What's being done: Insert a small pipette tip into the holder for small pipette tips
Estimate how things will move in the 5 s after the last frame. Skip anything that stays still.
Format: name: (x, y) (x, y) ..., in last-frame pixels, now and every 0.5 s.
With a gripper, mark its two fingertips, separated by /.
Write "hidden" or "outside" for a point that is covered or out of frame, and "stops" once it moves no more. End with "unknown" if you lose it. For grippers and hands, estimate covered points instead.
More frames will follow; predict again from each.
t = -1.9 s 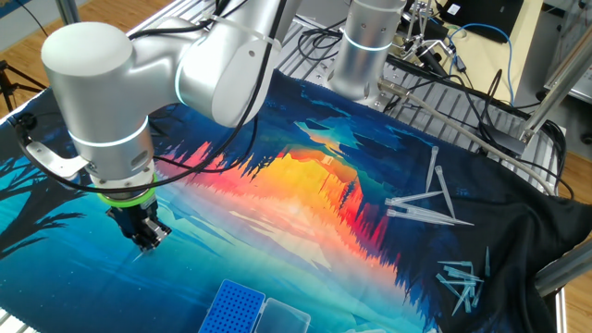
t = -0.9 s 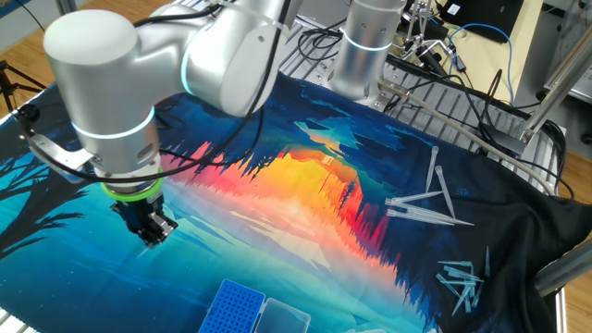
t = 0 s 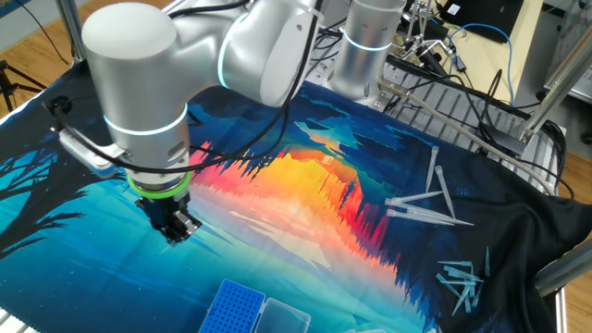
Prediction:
small clear pipette tip: (167, 247) (174, 249) (191, 250) (206, 251) (219, 255) (228, 263) (232, 267) (237, 272) (236, 277) (236, 280) (233, 283)
gripper: (172, 243)/(171, 242) (182, 245)/(181, 244) (199, 246)/(197, 245) (213, 246)/(212, 245) (225, 249)/(224, 248) (234, 258)/(233, 257) (243, 262)/(242, 261) (246, 268)/(245, 267) (245, 271)/(244, 270) (243, 276)/(242, 275) (243, 278)/(242, 277)

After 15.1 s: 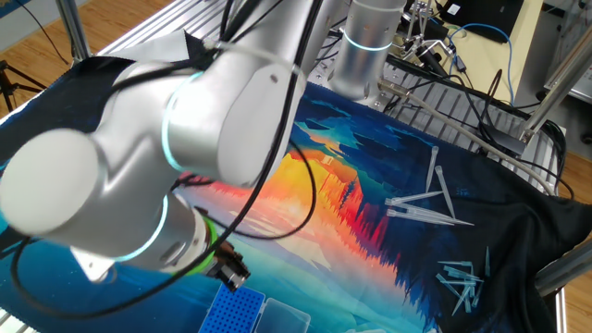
small clear pipette tip: (224, 284) (224, 282) (227, 278) (227, 277) (226, 276) (218, 274) (211, 269) (211, 264) (212, 260) (213, 256) (216, 253)
gripper: (244, 268)/(243, 267) (243, 265)/(242, 264) (243, 264)/(242, 263) (242, 265)/(241, 264) (239, 263)/(238, 262) (229, 264)/(228, 263) (223, 261)/(222, 260) (218, 257)/(217, 256) (219, 256)/(218, 255) (219, 251)/(218, 251) (220, 249)/(219, 248)

